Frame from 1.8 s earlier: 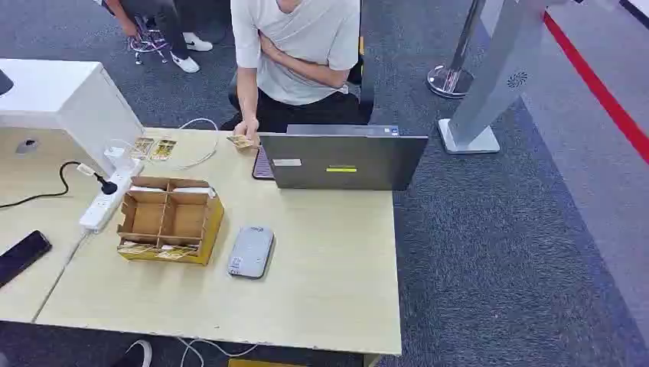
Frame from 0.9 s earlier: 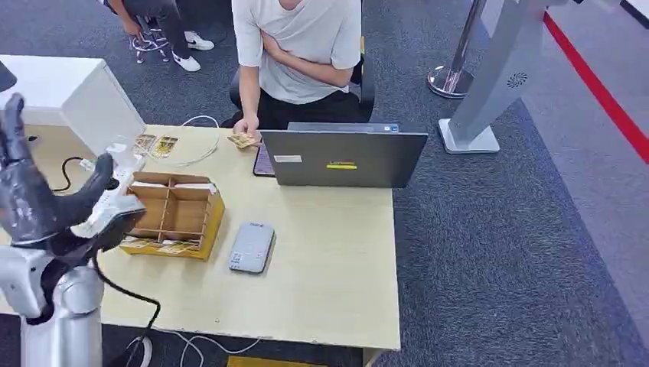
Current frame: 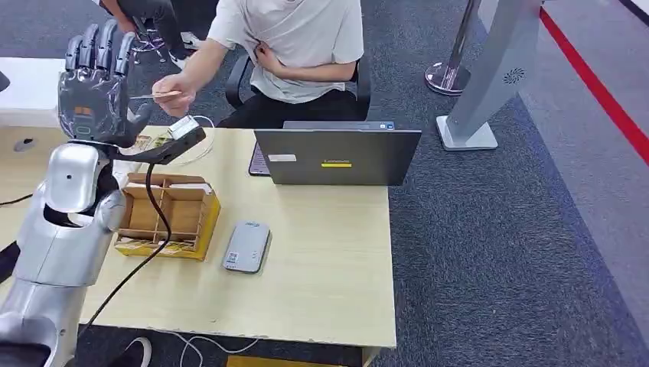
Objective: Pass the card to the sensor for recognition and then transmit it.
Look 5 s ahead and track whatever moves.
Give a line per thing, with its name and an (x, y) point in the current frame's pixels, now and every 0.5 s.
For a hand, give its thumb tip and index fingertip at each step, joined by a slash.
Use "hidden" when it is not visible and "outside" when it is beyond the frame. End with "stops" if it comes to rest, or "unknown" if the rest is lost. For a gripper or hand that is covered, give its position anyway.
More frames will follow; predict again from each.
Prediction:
gold printed card: (152, 96) (148, 97) (144, 97) (141, 97) hidden hidden (230, 240) (229, 244) (227, 247) hidden (137, 102)
robot hand: (147, 104)/(131, 33) (144, 104)/(132, 55) (141, 104)/(134, 76) (160, 129)/(159, 114) (214, 193)/(218, 180) (237, 227)/(241, 216) (233, 239)/(237, 227) (228, 247)/(231, 234) (225, 236)/(228, 223) (191, 173)/(194, 161) (137, 111)/(132, 85)
human hand on the left: (155, 92)/(161, 100) (170, 100)/(180, 109) (184, 107)/(199, 117) (204, 116)/(219, 126) (232, 127)/(241, 137) (244, 132)/(251, 142) (244, 131)/(251, 140) (243, 130)/(251, 140) (236, 131)/(244, 141) (194, 117)/(202, 141) (139, 95)/(145, 126)
human hand on the right: (266, 47)/(258, 45) (268, 51)/(260, 49) (270, 55)/(261, 54) (272, 58)/(263, 58) (275, 58)/(263, 61) stops

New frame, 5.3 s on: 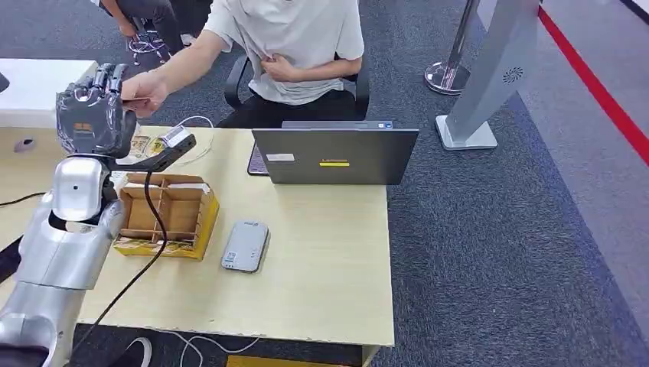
gold printed card: (132, 99) (223, 149) (227, 148) (226, 153) stops
robot hand: (132, 113)/(123, 66) (188, 190)/(173, 131) (197, 267)/(192, 213) (182, 275)/(180, 219) (170, 267)/(167, 212) (157, 258)/(152, 203) (143, 261)/(135, 207) (142, 263)/(135, 209) (148, 262)/(145, 209) (160, 263)/(160, 211) (172, 265)/(174, 213)
human hand on the left: (124, 95)/(129, 104) (216, 145)/(217, 152) (221, 146)/(218, 153) (230, 150)/(222, 161) (241, 143)/(235, 157) (248, 130)/(247, 144) stops
human hand on the right: (276, 55)/(262, 61) (272, 74)/(265, 81) (285, 93)/(278, 106) (288, 100)/(283, 113) (288, 99)/(283, 111) (287, 97)/(280, 107) (287, 94)/(280, 103) stops

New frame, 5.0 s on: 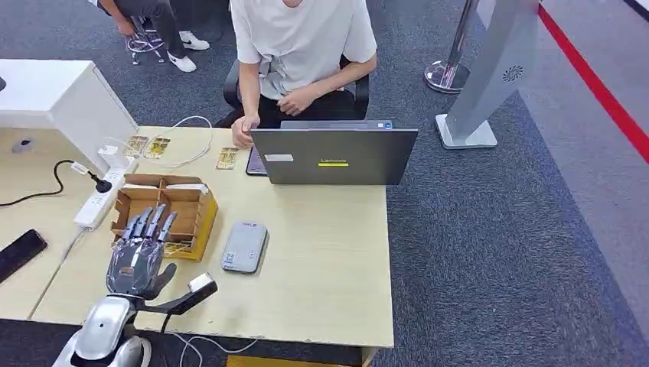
gold printed card: (168, 248) (168, 248) (168, 248) (169, 250) (170, 252) (169, 250) (166, 239) (148, 183) (131, 95) (137, 80) hidden
yellow cardboard box with dividers: (166, 216) (166, 216) (166, 216) (164, 220) (160, 225) stops
robot hand: (172, 265)/(174, 213) (173, 265)/(174, 213) (173, 265)/(173, 214) (173, 263)/(173, 224) (172, 260)/(174, 238) (169, 255)/(172, 242) (163, 244)/(163, 229) (146, 187)/(145, 174) (128, 102)/(124, 85) (135, 86)/(131, 66) outside
human hand on the left: (246, 129)/(249, 141) (246, 128)/(249, 140) (246, 128)/(249, 140) (246, 128)/(249, 140) (246, 128)/(249, 140) (246, 128)/(249, 140) (245, 129)/(249, 141) (208, 122)/(213, 135) (121, 82)/(128, 97) (137, 84)/(141, 98) (153, 125)/(150, 141)

